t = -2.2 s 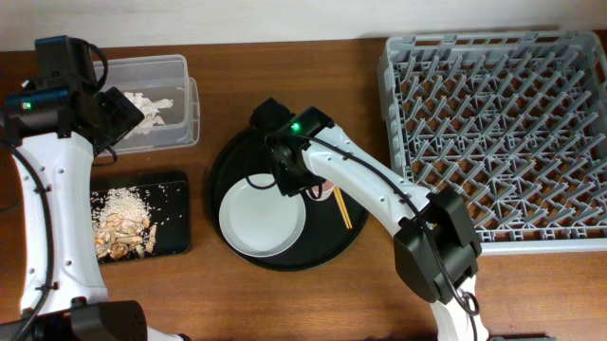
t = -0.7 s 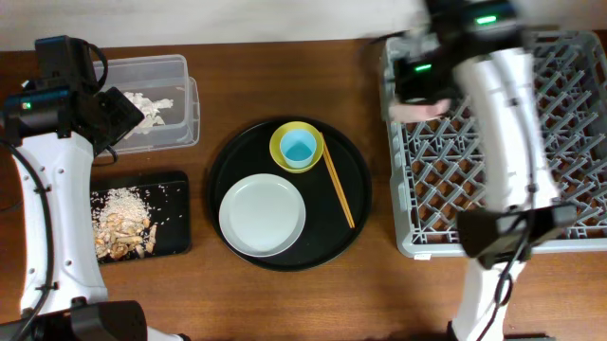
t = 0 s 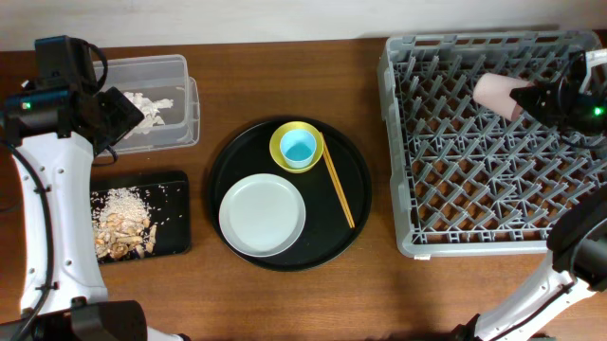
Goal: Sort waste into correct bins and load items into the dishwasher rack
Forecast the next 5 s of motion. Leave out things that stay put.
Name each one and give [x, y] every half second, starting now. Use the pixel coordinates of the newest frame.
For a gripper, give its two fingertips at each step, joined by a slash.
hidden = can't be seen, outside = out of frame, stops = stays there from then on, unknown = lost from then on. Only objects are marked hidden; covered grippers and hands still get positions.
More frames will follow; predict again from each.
pink cup: [500, 96] [482, 106] [490, 116] [497, 139] stops
light blue cup: [298, 148] [298, 148] [298, 148] [298, 148] [298, 148] [298, 148] [298, 148] hidden hidden [500, 126] [479, 156]
right gripper: [510, 92]/[511, 97] [497, 102]/[499, 107] [503, 119]/[505, 123] [535, 124]/[541, 134] [465, 104]/[474, 114] [278, 152]/[293, 147] [283, 155]/[289, 152] [270, 138]/[277, 135] [395, 97]/[400, 99] [488, 109]/[492, 114] [483, 144]/[485, 149]

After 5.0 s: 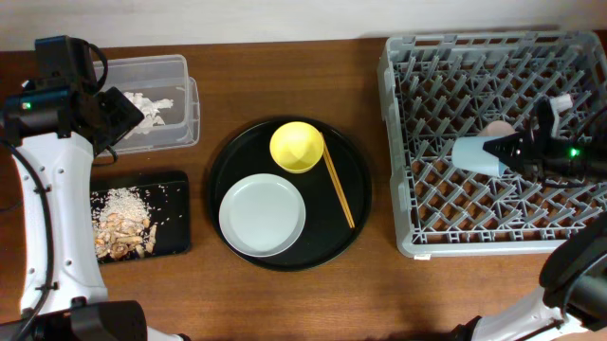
light blue cup: [479, 156] [472, 166] [463, 165] [459, 172] [473, 175] [480, 183] [484, 192] stops
yellow bowl: [296, 147] [296, 147] [296, 147] [296, 147] [296, 147] [296, 147] [296, 147] [297, 147] [297, 147] [298, 143] [301, 122]
right gripper: [483, 144]/[485, 149] [482, 153]/[484, 158] [471, 153]/[473, 158] [465, 159]/[467, 163] [481, 172]/[483, 176] [483, 166]/[489, 174] [481, 154]/[490, 168] [407, 157]/[416, 164] [333, 160]/[342, 160] [274, 157]/[283, 152] [276, 134]/[283, 130]

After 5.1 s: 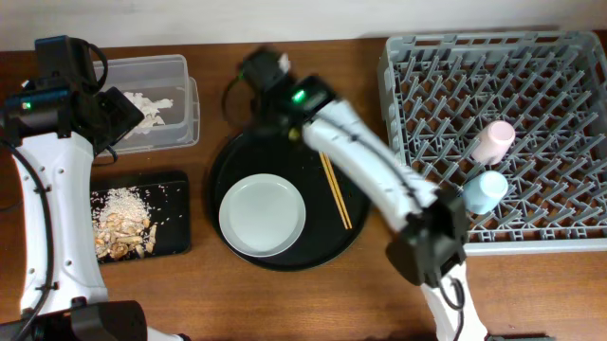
pink cup: [494, 143] [494, 143] [494, 143] [494, 143] [494, 143] [494, 143] [494, 143] [500, 144] [507, 143] stops
light blue cup: [484, 192] [484, 192] [484, 192] [484, 192] [484, 192] [484, 192] [484, 192] [486, 192] [476, 181] stops
yellow bowl: [302, 118] [469, 50] [480, 42] [472, 56] [489, 63] [491, 85] [491, 86] [500, 87] [532, 98] stops
grey dishwasher rack: [502, 142] [502, 142] [502, 142] [502, 142] [502, 142] [502, 142] [502, 142] [507, 144] [518, 152] stops
right gripper: [276, 130]/[283, 126] [455, 29]/[458, 34] [484, 27]/[485, 31] [475, 40]/[476, 45] [499, 52]/[501, 57] [563, 46]/[572, 62] [487, 61]/[495, 69] [495, 77]/[503, 84] [556, 64]/[562, 75] [532, 80]/[542, 88] [538, 83]/[546, 91]

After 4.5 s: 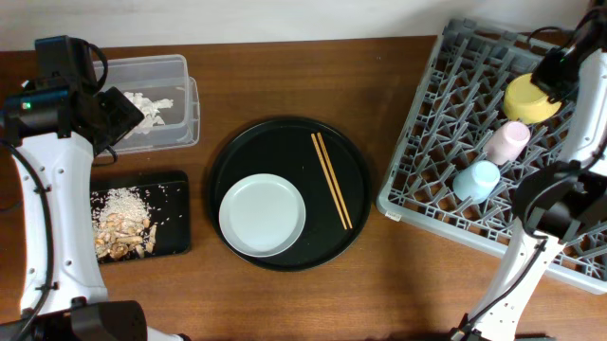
pink cup: [507, 143] [507, 143] [507, 143] [507, 143] [507, 143] [507, 143] [507, 143] [507, 142] [502, 142] [484, 142] hidden
light blue cup: [476, 181] [476, 181] [476, 181] [476, 181] [476, 181] hidden [476, 181] [479, 183] [481, 186] [472, 189] [465, 190]
yellow bowl: [532, 98] [531, 98] [532, 98] [532, 101] [533, 101] [533, 101] [533, 101] [530, 100] [513, 96] [488, 92] [477, 90]
grey dishwasher rack: [518, 152] [518, 152] [518, 152] [518, 152] [518, 152] [518, 152] [518, 152] [517, 151] [511, 147] [495, 143] [487, 141]
right gripper: [532, 80]/[542, 88] [538, 83]/[546, 91] [541, 72]/[548, 81] [545, 94]/[552, 102] [456, 40]/[463, 50] [382, 83]/[393, 85] [391, 108]/[401, 112] [397, 117]/[409, 120] [395, 136]/[405, 137] [381, 144]/[390, 143] [366, 132]/[377, 131]

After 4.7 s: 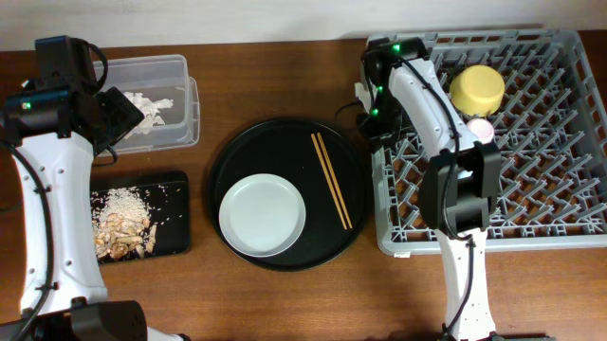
right gripper: [372, 145]/[381, 143] [362, 123]/[374, 124] [353, 100]/[366, 104] [332, 141]/[346, 140] [322, 164]/[336, 161] [322, 166]/[335, 164] [322, 169]/[334, 166] [321, 163]/[333, 160] [324, 165]/[335, 162] [323, 167]/[334, 164] [325, 169]/[334, 167]

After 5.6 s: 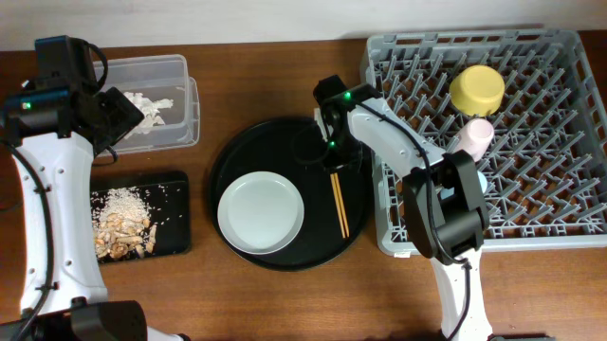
wooden chopstick: [339, 187] [339, 187] [339, 187] [339, 187] [340, 187] [341, 186] [373, 139] [382, 128] [384, 128] stops
right gripper: [329, 167]/[337, 165] [329, 164]/[336, 162] [328, 162]/[336, 160] [329, 164]/[337, 162] [333, 165]/[339, 164] [335, 165]/[340, 164] [365, 112]/[371, 111] [374, 101]/[382, 100] [376, 104]/[386, 103] [378, 106]/[391, 106] [346, 125]/[360, 124]

